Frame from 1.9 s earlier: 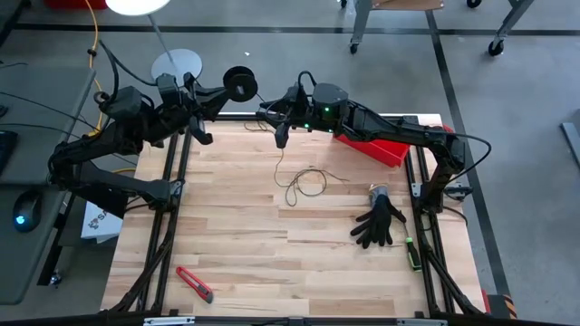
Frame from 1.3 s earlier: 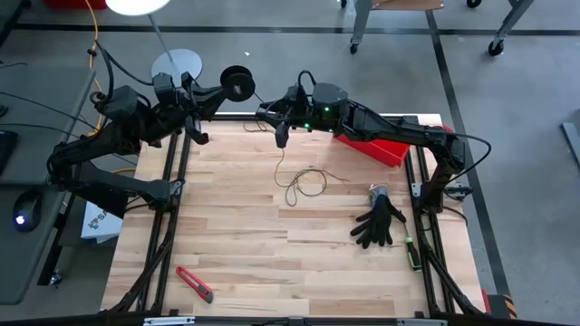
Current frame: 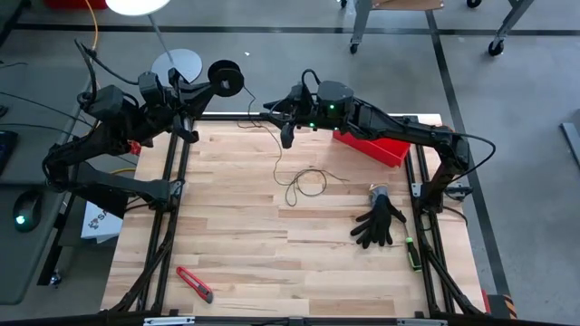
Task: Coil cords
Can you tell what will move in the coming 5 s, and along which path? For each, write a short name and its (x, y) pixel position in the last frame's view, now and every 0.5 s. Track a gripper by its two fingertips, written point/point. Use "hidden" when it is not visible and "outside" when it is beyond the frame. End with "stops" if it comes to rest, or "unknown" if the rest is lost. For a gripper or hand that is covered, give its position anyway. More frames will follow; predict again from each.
black spool: (226, 79) (224, 79) (209, 84) (224, 93) (233, 96) (238, 95) (243, 94) (243, 94) (243, 96) (249, 97) (257, 96)
robot's left gripper: (218, 83)/(218, 83) (217, 84)/(217, 84) (202, 90)/(202, 90) (219, 102)/(219, 102) (220, 94)/(220, 94) (240, 106)/(240, 106) (236, 97)/(236, 97) (234, 96)/(234, 96) (234, 99)/(234, 99) (254, 103)/(254, 103) (256, 98)/(256, 98)
robot's right gripper: (261, 114)/(264, 107) (266, 119)/(269, 112) (266, 119)/(269, 112) (267, 117)/(270, 110) (273, 106)/(275, 100) (272, 112)/(274, 106) (279, 125)/(281, 117) (278, 165)/(279, 156) (295, 166)/(296, 159) (291, 152)/(292, 146) (287, 142)/(288, 134)

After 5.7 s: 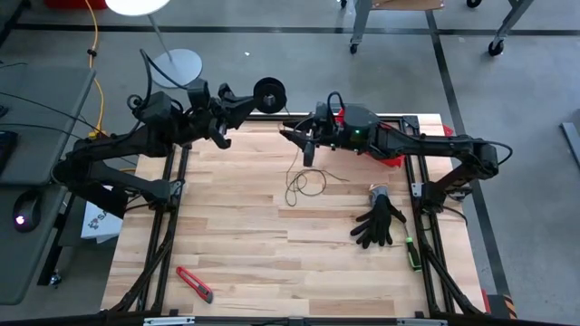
black spool: (269, 95) (268, 95) (265, 91) (265, 91) (265, 92) (268, 92) (270, 91) (276, 95) (272, 106) (271, 118) (264, 132)
thin tan cord: (300, 168) (298, 168) (299, 167) (299, 167) (298, 167) (297, 168) (296, 168) (288, 171) stops
robot's left gripper: (260, 98)/(260, 98) (260, 97)/(260, 97) (256, 94)/(256, 94) (256, 94)/(256, 94) (256, 94)/(256, 94) (256, 93)/(256, 93) (256, 89)/(256, 89) (271, 95)/(271, 95) (259, 106)/(259, 106) (262, 115)/(262, 115) (261, 134)/(261, 134)
robot's right gripper: (280, 131)/(283, 124) (282, 124)/(285, 117) (288, 118)/(289, 115) (286, 119)/(288, 115) (283, 122)/(285, 116) (283, 120)/(284, 120) (282, 124)/(282, 124) (249, 144)/(249, 144) (251, 136)/(251, 136) (247, 127)/(247, 127) (249, 116)/(249, 116)

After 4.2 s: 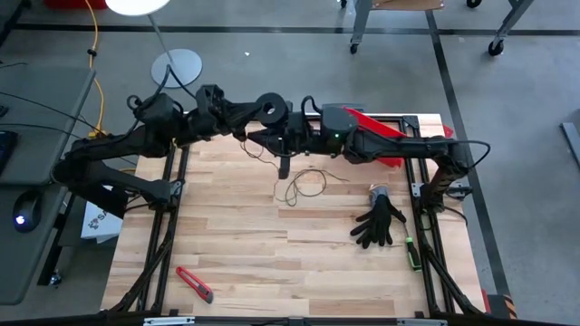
black spool: (271, 110) (271, 124) (256, 137) (240, 135) (231, 121) (237, 116) (239, 110) (241, 111) (241, 111) (249, 114) (257, 117)
robot's left gripper: (262, 106)/(262, 106) (261, 119)/(261, 119) (252, 139)/(252, 139) (232, 134)/(232, 134) (225, 121)/(225, 121) (230, 113)/(230, 113) (232, 108)/(232, 108) (233, 108)/(233, 108) (233, 108)/(233, 108) (234, 102)/(234, 102) (261, 103)/(261, 103)
robot's right gripper: (249, 135)/(249, 135) (248, 124)/(248, 124) (251, 111)/(251, 111) (259, 103)/(259, 103) (263, 122)/(263, 122) (256, 145)/(258, 134) (256, 142)/(258, 133) (256, 135)/(256, 134) (255, 143)/(255, 136) (251, 143)/(251, 143) (241, 134)/(241, 134)

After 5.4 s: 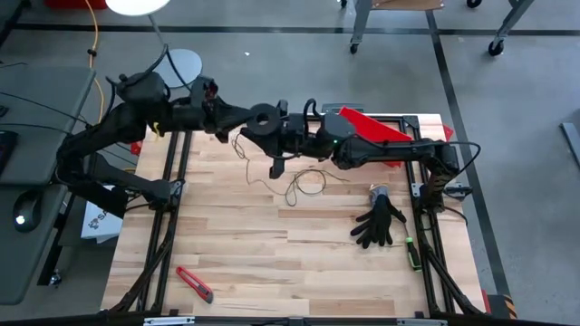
black spool: (263, 120) (251, 126) (238, 133) (225, 126) (218, 104) (222, 97) (232, 99) (243, 99) (253, 97) (249, 95) (247, 94)
thin tan cord: (283, 172) (284, 172) (285, 173) (285, 172) (286, 169) (288, 168) (290, 168) stops
robot's left gripper: (256, 116)/(256, 116) (244, 153)/(244, 153) (225, 144)/(225, 144) (223, 124)/(223, 124) (212, 102)/(212, 102) (214, 97)/(214, 97) (225, 96)/(225, 96) (238, 97)/(238, 97) (245, 96)/(245, 96) (240, 93)/(240, 93) (240, 93)/(240, 93)
robot's right gripper: (241, 129)/(241, 129) (242, 129)/(242, 129) (245, 130)/(245, 130) (247, 128)/(247, 128) (250, 131)/(251, 127) (253, 124)/(256, 114) (264, 115)/(266, 104) (268, 128)/(269, 118) (265, 128)/(267, 118) (266, 126)/(267, 119) (265, 120)/(267, 114)

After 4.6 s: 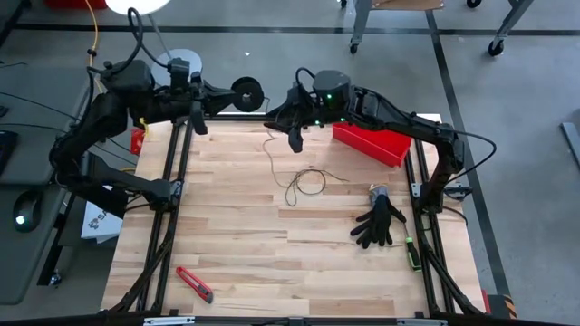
black spool: (247, 94) (246, 94) (245, 93) (245, 95) (245, 97) (245, 99) (252, 104) (254, 113) (236, 134) (217, 152) (213, 161)
thin tan cord: (293, 167) (295, 167) (292, 167) (288, 167) (285, 168) (282, 168) (282, 168) (283, 169) (284, 171) (281, 176) (279, 175)
robot's left gripper: (240, 94)/(240, 94) (239, 93)/(239, 93) (238, 93)/(238, 93) (236, 79)/(236, 79) (244, 99)/(244, 99) (236, 94)/(236, 94) (244, 89)/(244, 89) (249, 106)/(249, 106) (231, 129)/(231, 129) (215, 141)/(215, 141) (208, 155)/(208, 155)
robot's right gripper: (265, 125)/(266, 117) (265, 119)/(267, 114) (265, 116)/(265, 116) (251, 127)/(251, 127) (227, 120)/(227, 120) (224, 121)/(224, 121) (224, 121)/(224, 121) (225, 118)/(225, 118) (227, 110)/(227, 110) (230, 106)/(230, 106) (243, 113)/(243, 113)

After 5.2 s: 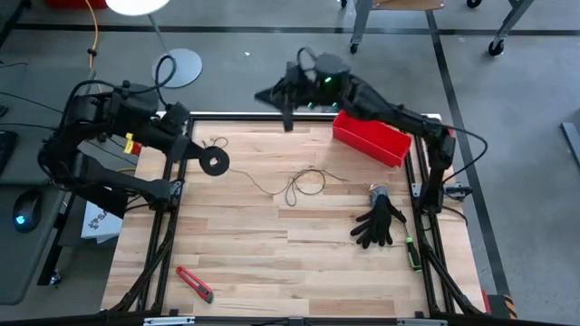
black spool: (214, 160) (227, 158) (236, 158) (254, 160) (248, 150) (244, 141) (245, 135) (247, 126) (247, 128) (241, 146) (236, 160)
thin tan cord: (279, 175) (282, 174) (285, 174) (294, 177) (292, 176) (290, 176) (290, 175) (290, 173) (291, 170) (293, 166) (294, 163)
robot's left gripper: (211, 156)/(211, 156) (224, 155)/(224, 155) (233, 157)/(233, 157) (252, 162)/(252, 162) (246, 154)/(246, 154) (238, 135)/(238, 135) (239, 135)/(239, 135) (239, 127)/(239, 127) (248, 123)/(248, 123) (240, 134)/(240, 134) (226, 168)/(226, 168)
robot's right gripper: (256, 98)/(256, 96) (283, 106)/(285, 100) (292, 145)/(293, 139) (265, 146)/(265, 139) (276, 141)/(275, 135) (268, 138)/(269, 131) (270, 144)/(271, 136) (273, 151)/(274, 144) (268, 146)/(269, 139) (278, 134)/(278, 134) (296, 121)/(296, 121)

